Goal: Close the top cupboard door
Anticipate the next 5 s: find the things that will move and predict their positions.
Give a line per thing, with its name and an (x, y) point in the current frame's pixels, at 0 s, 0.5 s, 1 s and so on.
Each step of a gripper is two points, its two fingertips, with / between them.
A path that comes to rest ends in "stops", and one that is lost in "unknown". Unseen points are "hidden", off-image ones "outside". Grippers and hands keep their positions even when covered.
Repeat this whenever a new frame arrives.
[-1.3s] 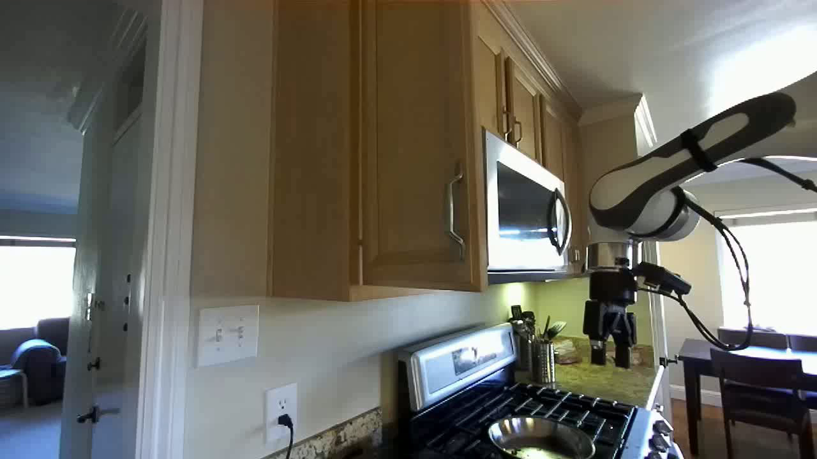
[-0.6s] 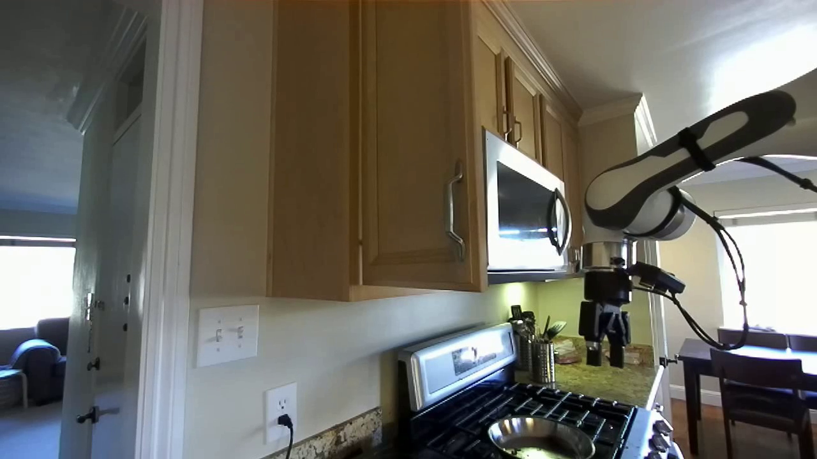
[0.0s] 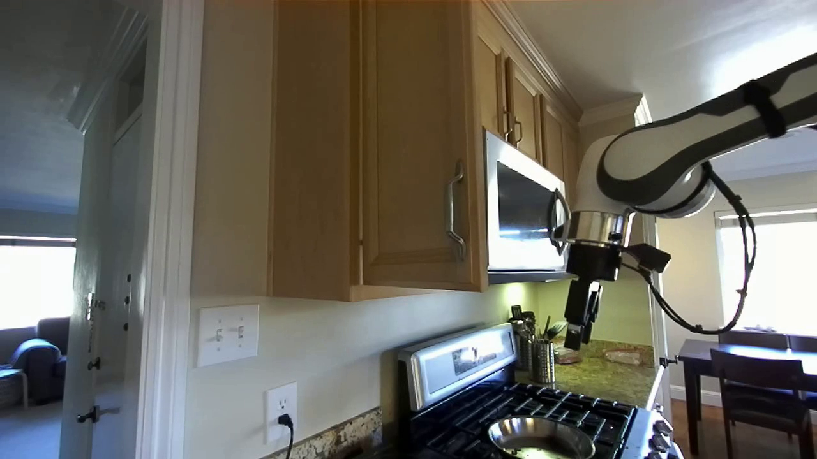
wooden cupboard door: (423, 144) (423, 144) (423, 144) (423, 144) (423, 144) (423, 144) (423, 144) (436, 144) (444, 143) stops
gripper: (581, 342)/(572, 349) (555, 334)/(555, 346) (543, 334)/(549, 346) (538, 299)/(552, 305) (523, 256)/(533, 257) (492, 256)/(491, 258) (464, 256)/(456, 259) (484, 262)/(481, 268) (542, 262)/(535, 271) (573, 279)/(567, 296) (600, 318)/(608, 335)

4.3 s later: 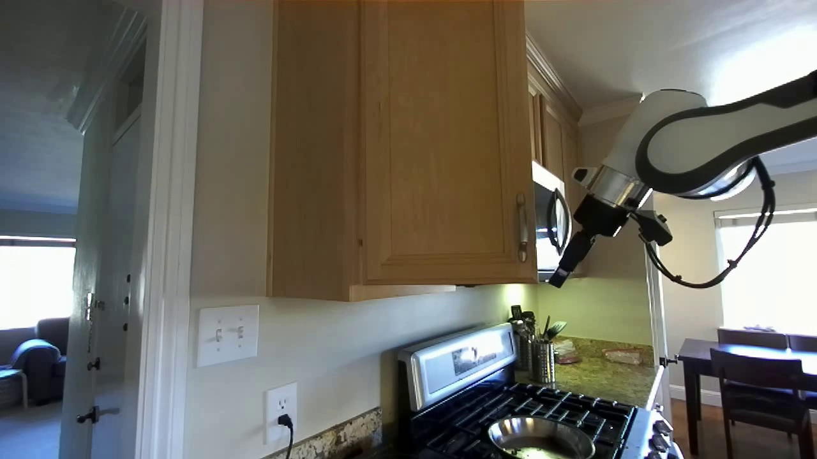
wooden cupboard door: (447, 143) (447, 143) (447, 143) (447, 143) (447, 143) (441, 142) (433, 142) (422, 141) (416, 140) stops
gripper: (563, 271)/(554, 284) (594, 305)/(597, 325) (585, 332)/(591, 340) (547, 318)/(547, 319) (502, 269)/(502, 269) (494, 246)/(494, 246) (493, 242)/(493, 243) (479, 242)/(477, 243) (457, 241)/(445, 243) (462, 242)/(444, 246) (512, 281)/(503, 286)

